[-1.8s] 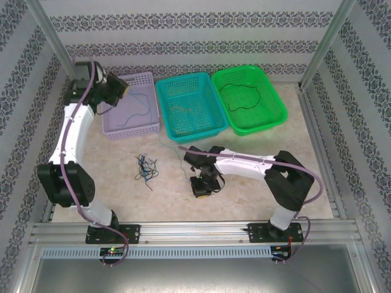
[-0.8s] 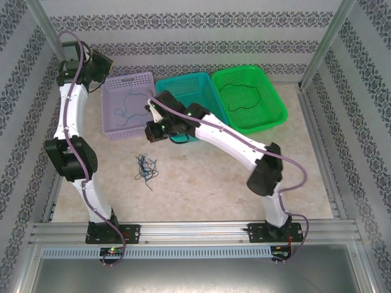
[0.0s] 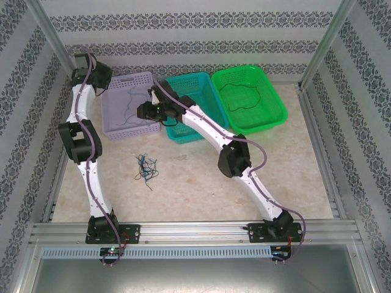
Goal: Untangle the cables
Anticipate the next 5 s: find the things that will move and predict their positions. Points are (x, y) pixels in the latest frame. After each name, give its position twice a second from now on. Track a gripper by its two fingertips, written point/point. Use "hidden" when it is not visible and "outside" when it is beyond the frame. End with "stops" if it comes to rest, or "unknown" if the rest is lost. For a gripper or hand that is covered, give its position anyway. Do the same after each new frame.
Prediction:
robot's left gripper: (110, 73)/(110, 73) (109, 89)/(114, 76) (102, 87)/(107, 72) (125, 116)/(131, 105) (138, 125)/(142, 117) (139, 124)/(142, 119) (141, 118)/(141, 118) (140, 119)/(143, 110) (125, 124)/(131, 109) (136, 176)/(147, 166) (144, 170)/(144, 170)
robot's right gripper: (140, 115)/(148, 116) (144, 98)/(152, 99) (166, 112)/(173, 113) (188, 136)/(195, 137) (190, 140)/(197, 140) (191, 140)/(197, 141) (191, 140)/(197, 141) (191, 140)/(197, 141) (189, 155)/(195, 155) (185, 168)/(192, 166) (185, 169)/(192, 168)

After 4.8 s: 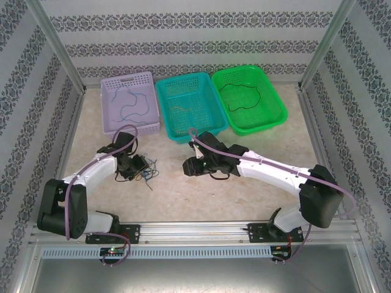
black cable: (147, 171) (163, 173) (179, 175) (188, 176) (191, 176) (192, 175) (195, 171) (200, 164) (204, 157) (201, 150) (201, 143)
blue cable: (146, 168) (160, 171) (175, 175) (184, 177) (185, 177) (187, 178) (187, 177) (187, 176) (186, 175) (179, 173) (167, 172)
black cable: (145, 169) (160, 172) (175, 174) (184, 176) (184, 176) (185, 177) (185, 176) (184, 175) (182, 174) (173, 171) (162, 171)
robot's left gripper: (138, 174)/(146, 169) (158, 170)/(158, 170) (180, 179)/(180, 179) (186, 177)/(186, 177) (189, 174)/(189, 174) (193, 174)/(193, 174) (189, 173)/(195, 170) (181, 176)/(191, 170) (179, 174)/(180, 174) (163, 176)/(163, 176) (149, 168)/(149, 167)
robot's right gripper: (185, 170)/(193, 168) (192, 162)/(200, 165) (191, 164)/(198, 170) (191, 171)/(196, 176) (204, 172)/(208, 181) (200, 164)/(203, 173) (206, 165)/(206, 166) (217, 157)/(217, 158) (237, 133)/(238, 133) (242, 111)/(242, 111) (250, 102)/(251, 102)

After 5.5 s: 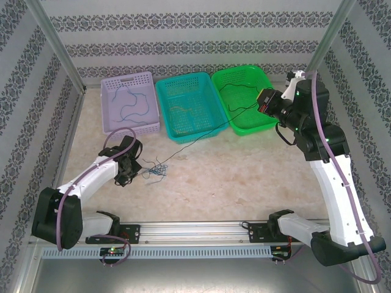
black cable: (201, 136) (205, 134) (217, 130) (218, 128) (218, 127) (219, 125) (232, 101) (245, 78) (247, 83) (242, 100) (241, 103)
blue cable: (155, 170) (147, 170) (142, 172) (142, 167) (142, 163) (142, 159) stops
black cable: (152, 170) (144, 170) (136, 173) (136, 169) (136, 165) (136, 161) stops
robot's left gripper: (130, 176)/(130, 176) (121, 176)/(121, 176) (114, 177)/(114, 177) (115, 176)/(115, 176) (127, 157)/(137, 144) (142, 129)/(151, 120) (171, 129)/(179, 124) (176, 137)/(184, 133) (170, 137)/(178, 133) (167, 139)/(176, 134) (154, 145)/(165, 139)
robot's right gripper: (261, 94)/(261, 94) (278, 89)/(278, 89) (303, 80)/(303, 80) (318, 70)/(318, 71) (299, 69)/(300, 69) (245, 82)/(245, 82) (247, 68)/(247, 68) (267, 25)/(268, 25) (265, 23)/(265, 23) (254, 50)/(254, 50) (241, 77)/(250, 80)

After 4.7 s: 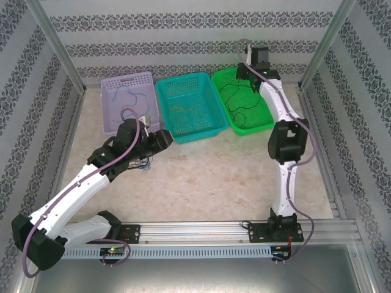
blue cable: (142, 159) (142, 159) (142, 159) (147, 162) (160, 167) (168, 170) (168, 170) (168, 170) (172, 167) (180, 161) (193, 151)
black cable: (136, 161) (136, 161) (136, 161) (141, 162) (156, 167) (164, 170) (165, 170) (165, 170) (164, 169) (161, 167) (156, 165)
robot's left gripper: (163, 142)/(171, 137) (141, 152)/(153, 142) (128, 169)/(133, 161) (134, 166)/(140, 161) (154, 170)/(154, 170) (164, 174)/(164, 174) (165, 173)/(165, 173) (165, 173)/(165, 173) (163, 173)/(163, 173) (151, 174)/(151, 174) (135, 173)/(135, 173)
robot's right gripper: (244, 68)/(244, 68) (245, 69)/(256, 73) (211, 102)/(221, 103) (172, 154)/(181, 154) (175, 161)/(184, 164) (177, 170)/(184, 174) (173, 169)/(178, 173) (174, 166)/(180, 172) (178, 167)/(179, 167) (220, 139)/(220, 139) (258, 119)/(258, 119)

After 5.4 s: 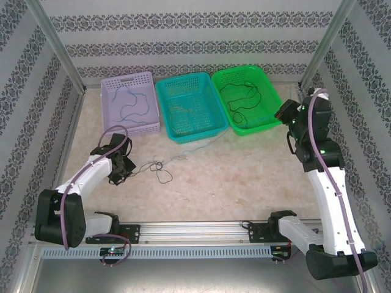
blue cable: (204, 145) (217, 133) (270, 100) (293, 101) (237, 104) (222, 111) (208, 118) (194, 122) (163, 105) (125, 77) (127, 83)
robot's left gripper: (126, 175)/(126, 175) (120, 175)/(120, 175) (115, 175)/(115, 175) (124, 167)/(125, 166) (138, 123)/(150, 116) (190, 100)/(201, 105) (204, 99)/(212, 105) (205, 100)/(206, 100) (156, 58)/(156, 58) (109, 17)/(109, 17) (113, 39)/(113, 39)
robot's right gripper: (287, 104)/(288, 104) (310, 83)/(310, 83) (318, 73)/(318, 73) (300, 67)/(300, 67) (269, 59)/(269, 59) (216, 79)/(216, 79) (205, 85)/(206, 85) (202, 84)/(204, 84) (220, 88)/(232, 89) (218, 110)/(230, 110) (219, 119)/(231, 120)

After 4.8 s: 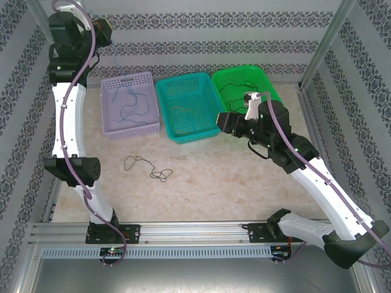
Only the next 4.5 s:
blue cable: (123, 74) (134, 95) (138, 104) stops
black cable: (150, 169) (150, 169) (150, 169) (150, 169) (150, 169) (150, 169) (151, 167) (158, 154) (163, 147) (167, 149)
robot's left gripper: (105, 24)/(105, 24) (122, 74)/(125, 72) (109, 89)/(121, 76) (133, 166)/(143, 157) (131, 179)/(138, 164) (130, 174)/(130, 165) (132, 173)/(132, 173) (146, 119)/(146, 119) (160, 123)/(160, 123) (168, 127)/(168, 127)
robot's right gripper: (218, 117)/(230, 117) (219, 120)/(231, 121) (217, 124)/(228, 125) (205, 151)/(215, 150) (191, 175)/(200, 172) (192, 175)/(202, 172) (192, 175)/(201, 173) (200, 149)/(210, 148) (184, 130)/(192, 130) (179, 128)/(181, 139)

